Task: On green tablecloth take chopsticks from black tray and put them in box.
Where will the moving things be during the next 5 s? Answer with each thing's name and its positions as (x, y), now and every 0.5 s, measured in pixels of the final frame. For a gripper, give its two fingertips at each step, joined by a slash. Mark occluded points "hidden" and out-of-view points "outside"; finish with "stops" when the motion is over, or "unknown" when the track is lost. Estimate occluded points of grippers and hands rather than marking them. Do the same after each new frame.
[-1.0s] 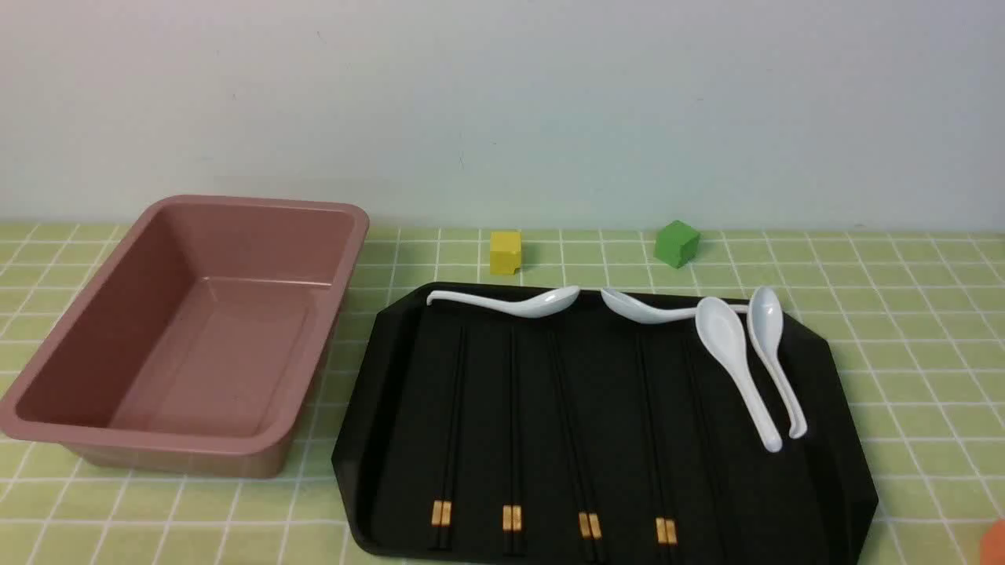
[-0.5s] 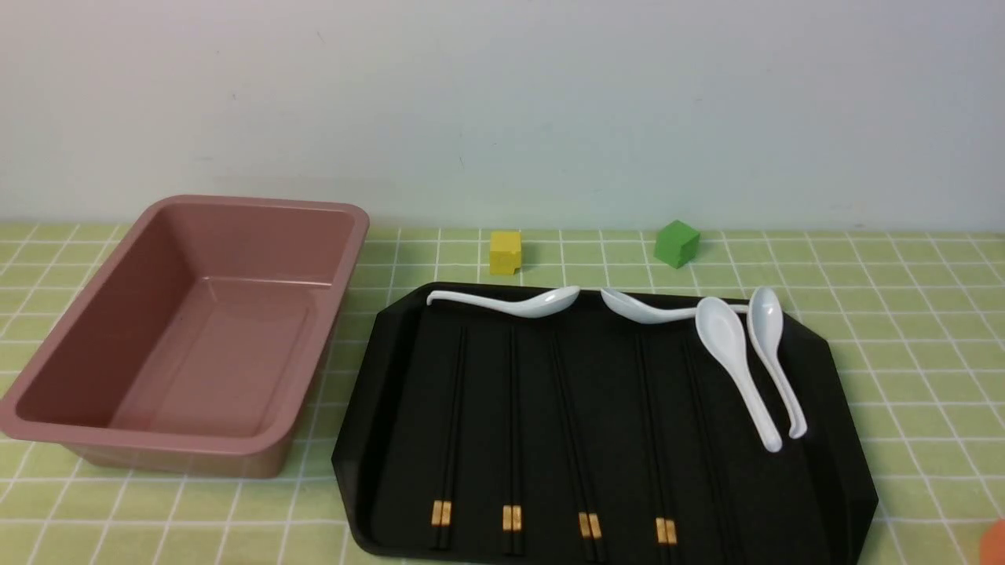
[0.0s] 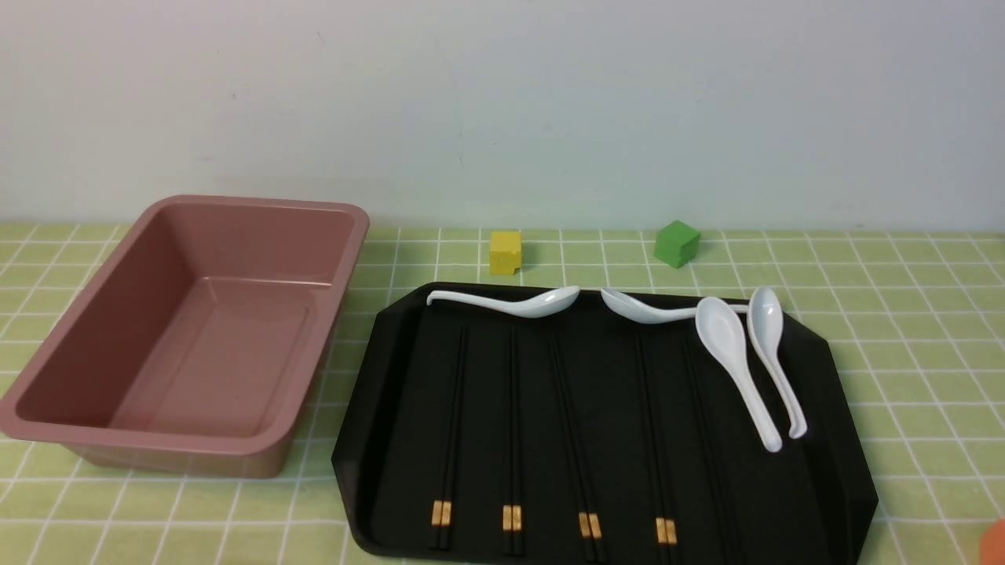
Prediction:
pair of black chopsticks with gold bands: (451, 439) (451, 439) (451, 439) (451, 439) (451, 439) (451, 439) (450, 439) (449, 439) (448, 439) (375, 258) (189, 310)
robot's left gripper: outside outside outside (9, 462)/outside outside (387, 478)/(408, 475) (417, 451)/(455, 450) (435, 462)/(470, 461) (442, 461)/(455, 461) (335, 237)/(352, 238) (178, 334)/(193, 332)

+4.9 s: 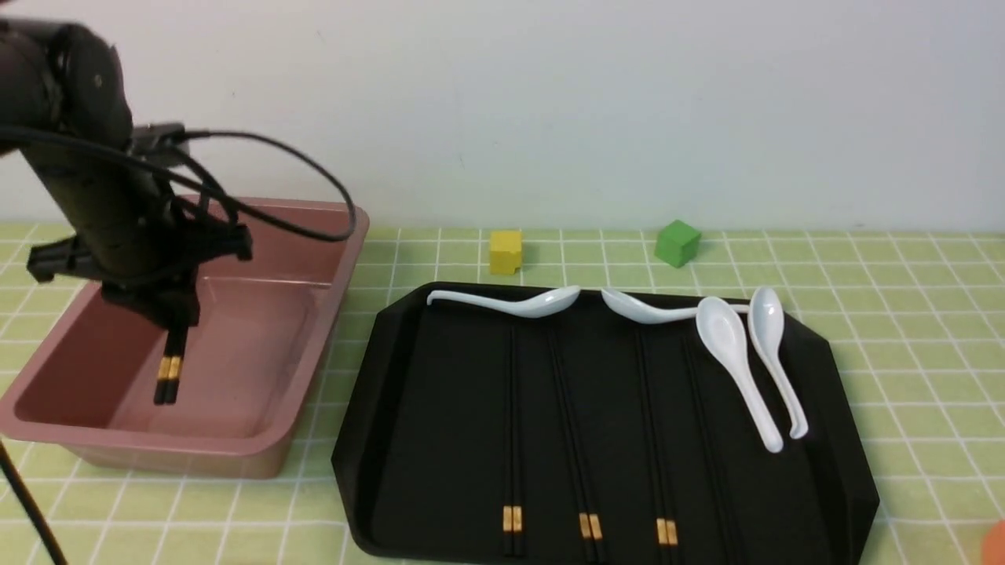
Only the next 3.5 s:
pair of black chopsticks with gold bands: (184, 298) (209, 356) stops
robot's left gripper: (177, 317)/(193, 315) (158, 326)/(190, 324) (34, 209)/(34, 209) outside outside outside outside outside

